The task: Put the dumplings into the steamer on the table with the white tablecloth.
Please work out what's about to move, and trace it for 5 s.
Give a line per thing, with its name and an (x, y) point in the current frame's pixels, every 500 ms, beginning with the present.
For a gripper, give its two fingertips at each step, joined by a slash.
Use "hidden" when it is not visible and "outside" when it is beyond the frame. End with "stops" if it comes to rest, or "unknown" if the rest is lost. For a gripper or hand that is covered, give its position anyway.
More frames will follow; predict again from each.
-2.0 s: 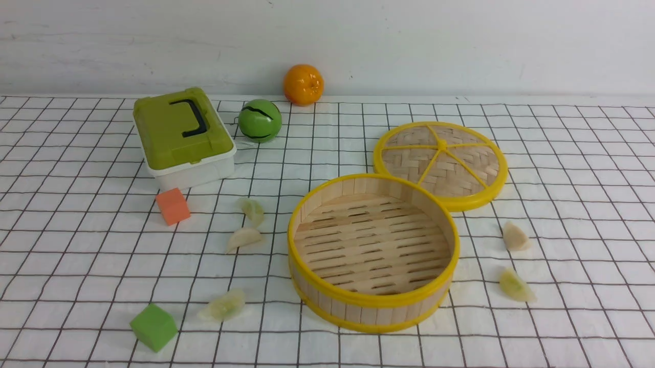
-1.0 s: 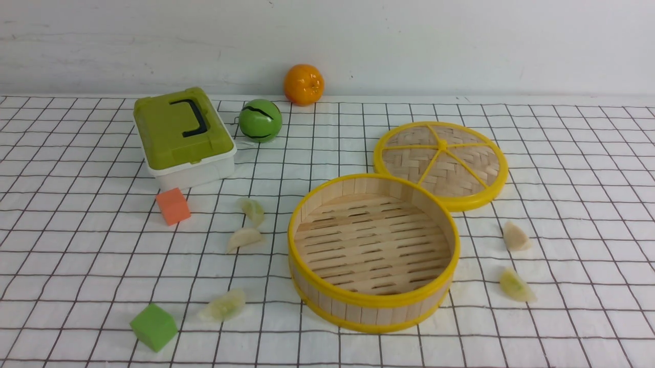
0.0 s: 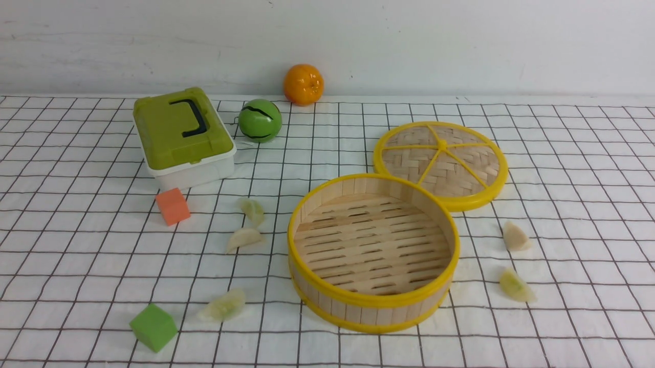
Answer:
pale green dumpling: (223, 306) (223, 306) (223, 306) (223, 306) (223, 306) (223, 306) hidden hidden (390, 231) (392, 219) (394, 220)
robot's left gripper: outside outside/(30, 358) (49, 367)/(39, 347) (11, 298)/(11, 298) (113, 304)/(133, 309) (206, 278)/(234, 303) (226, 301)/(239, 313) (378, 173)/(398, 181) (386, 226)/(404, 231) (343, 162)/(389, 178) (189, 212)/(230, 226)
robot's right gripper: outside outside outside (644, 247)/(644, 247) (551, 317)/(551, 316) (551, 318)/(551, 318) (553, 336)/(554, 334) (554, 338)/(555, 336) outside outside outside

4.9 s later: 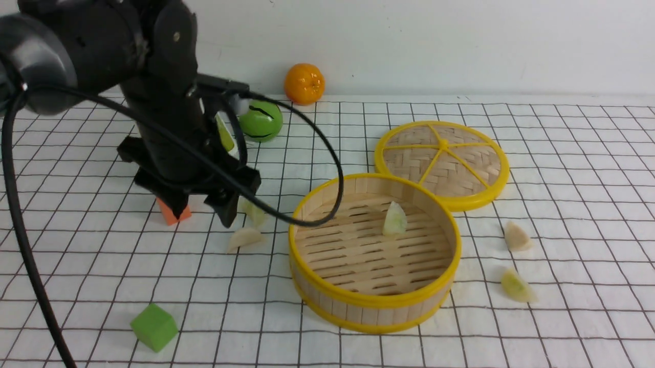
white dumpling: (245, 239) (245, 239) (254, 233) (301, 219) (358, 232) stops
pale green dumpling: (252, 211) hidden hidden (252, 211) (252, 211) (252, 211) (252, 211) (278, 210) (309, 210) (328, 222) (331, 237)
robot's left gripper: (187, 208)/(230, 221) (231, 221)/(262, 239) (242, 233)/(261, 245) (330, 187)/(349, 191) (355, 227)/(373, 230) (270, 144)/(317, 155) (214, 197)/(249, 190) (245, 215)/(265, 209) (280, 151)/(295, 152) (335, 233)/(348, 236) (306, 224)/(342, 233)

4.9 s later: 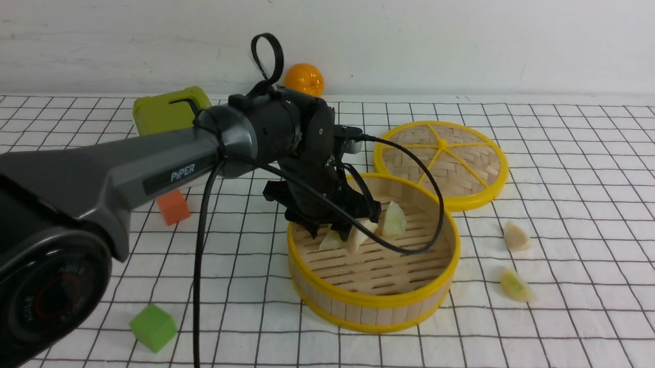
pale green dumpling: (516, 285) hidden hidden hidden hidden (516, 285) (516, 285) (516, 285) (518, 287) (506, 256) (470, 229)
robot's left gripper: (320, 229)/(347, 235) (252, 174)/(289, 185) outside outside outside outside outside outside outside stops
robot's right gripper: outside (641, 340)/(646, 334) (533, 355)/(533, 354) outside/(463, 360) outside (395, 278)/(407, 259) (353, 276)/(371, 255) (459, 245)/(493, 217) (501, 286)/(531, 266) (503, 293)/(518, 284) (432, 220)/(446, 212)

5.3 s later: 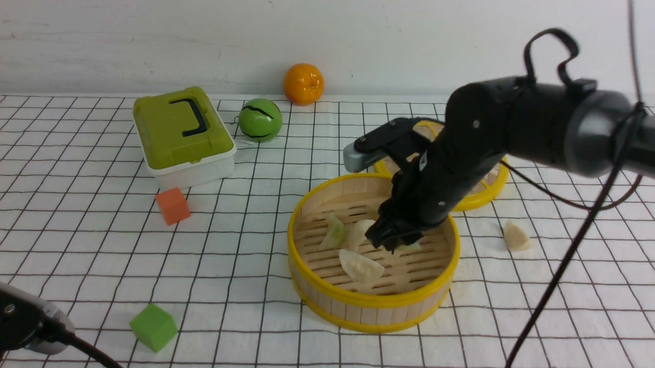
pale green dumpling: (403, 243) (398, 250) (394, 256) stops
white dumpling: (516, 237) (516, 237) (516, 237) (518, 238) (488, 190) (451, 230) (426, 250) stops
robot's right gripper: (386, 241)/(399, 232) (385, 253)/(417, 229) (526, 212)/(563, 203) (501, 242)/(524, 237) (476, 192)/(492, 185) (414, 247)/(429, 237) (432, 221)/(451, 210) (555, 220)/(555, 220) outside outside outside

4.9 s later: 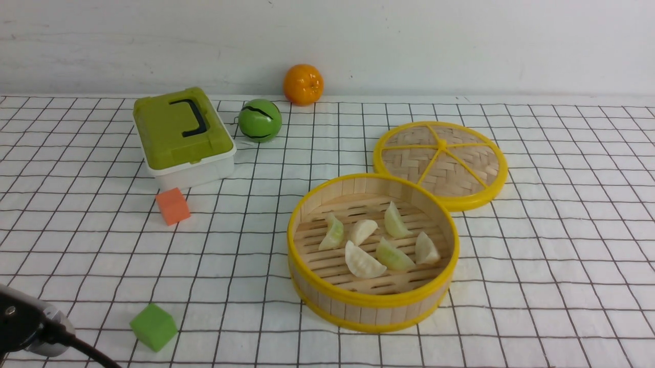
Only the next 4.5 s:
robot's left gripper: outside outside outside outside (95, 350)/(111, 357) outside outside outside stops

